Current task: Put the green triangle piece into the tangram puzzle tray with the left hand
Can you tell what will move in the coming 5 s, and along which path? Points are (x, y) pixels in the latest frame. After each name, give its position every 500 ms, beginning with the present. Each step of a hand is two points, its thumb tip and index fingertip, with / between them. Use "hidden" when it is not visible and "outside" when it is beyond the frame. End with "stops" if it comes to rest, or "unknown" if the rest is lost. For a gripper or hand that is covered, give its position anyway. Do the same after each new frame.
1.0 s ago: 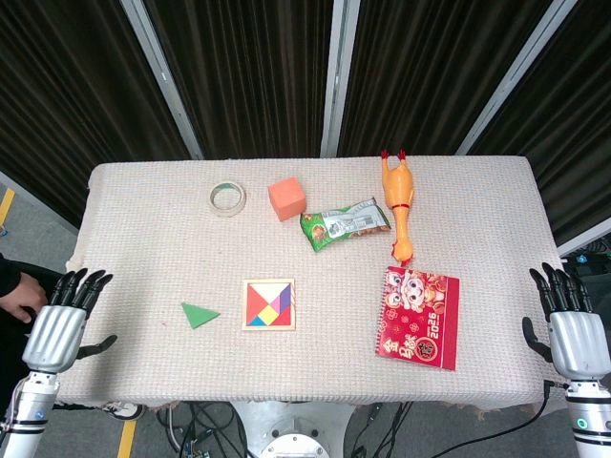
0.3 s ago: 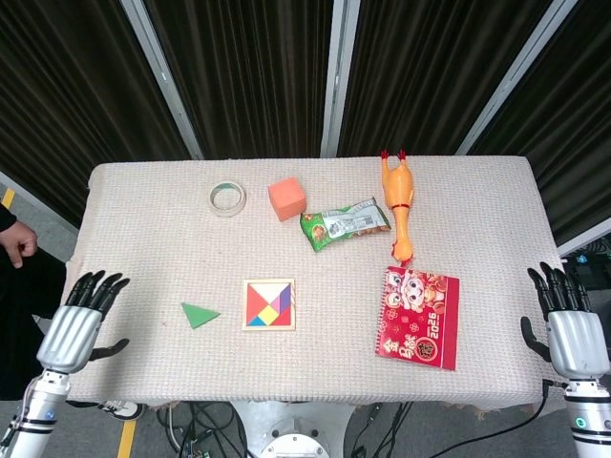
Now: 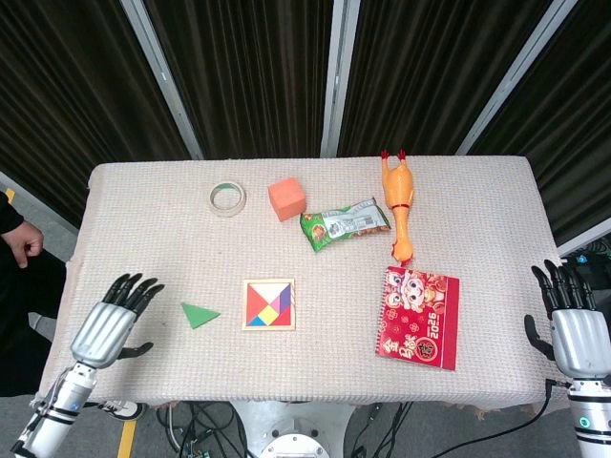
green triangle piece: (199, 315) (199, 315) (199, 315) (199, 315) (199, 315) (199, 315) (199, 315) (209, 308) (226, 299) (242, 289) (250, 285)
left robot hand: (152, 344)/(163, 285) (190, 338)/(210, 285) (192, 334)/(210, 284) (195, 333)/(212, 290) (194, 331)/(208, 294) (193, 330)/(204, 299) (193, 330)/(201, 305) (203, 323)/(211, 297) (221, 314)/(227, 288) (239, 306)/(241, 279) (247, 302)/(248, 276)
human hand: (24, 266)/(32, 255) (32, 278)/(40, 272) (33, 277)/(41, 272) (37, 264)/(44, 259) (37, 266)/(45, 261) (36, 264)/(44, 260) (31, 249)/(37, 244) (8, 317)/(16, 312) (7, 316)/(13, 312) (20, 273)/(26, 268) (21, 277)/(28, 273)

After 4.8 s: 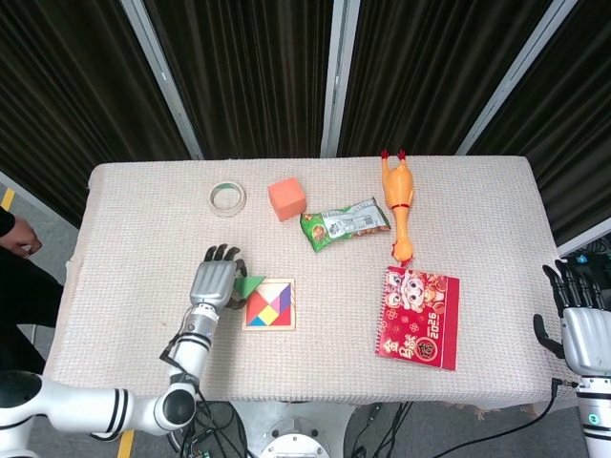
green triangle piece: (247, 284) (255, 287) (261, 288) (264, 289) (265, 289) stops
left robot hand: (244, 302)/(244, 275) (251, 303)/(253, 278) (256, 307)/(260, 280) (259, 308)/(263, 281) (261, 307)/(264, 281) (264, 307)/(267, 282) (264, 307)/(268, 282) (265, 306)/(271, 278) (262, 302)/(270, 269) (256, 297)/(264, 263) (260, 301)/(269, 265)
human hand: (26, 256)/(32, 252) (14, 309)/(22, 304) (21, 281)/(29, 276) (21, 279)/(29, 274) (15, 299)/(23, 293) (16, 296)/(23, 290) (18, 285)/(26, 280) (11, 303)/(19, 298) (12, 296)/(20, 291) (16, 283)/(23, 278) (9, 302)/(17, 297)

